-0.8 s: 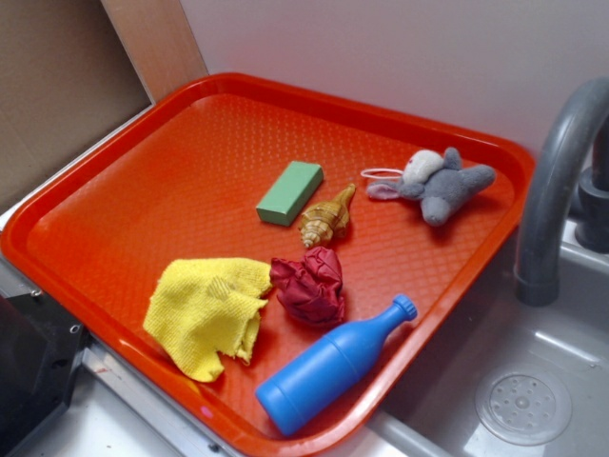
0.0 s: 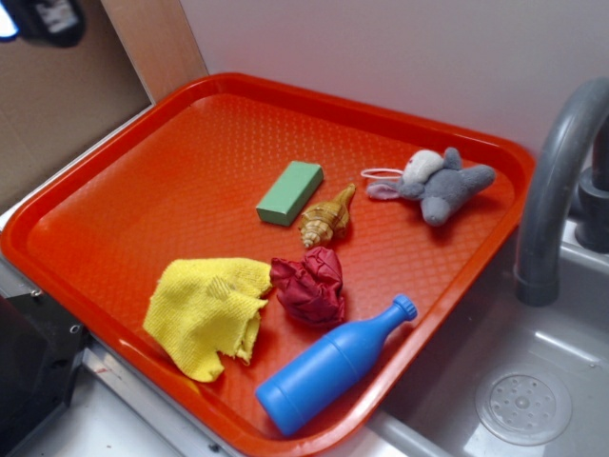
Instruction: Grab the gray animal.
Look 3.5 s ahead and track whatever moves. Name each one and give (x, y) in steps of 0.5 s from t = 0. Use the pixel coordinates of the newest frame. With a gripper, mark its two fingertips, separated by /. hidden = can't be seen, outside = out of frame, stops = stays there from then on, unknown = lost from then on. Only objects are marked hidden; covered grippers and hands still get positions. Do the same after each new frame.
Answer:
gray plush animal: (441, 185) (441, 185) (441, 185) (441, 184) (403, 162) (305, 109) (206, 57) (128, 15)
robot's right gripper: (28, 29)/(75, 36) (190, 48)/(270, 37) (311, 83)/(396, 57) (378, 160)/(460, 133) (424, 197)/(494, 172) (412, 184)/(463, 172) (268, 31)/(313, 36) outside

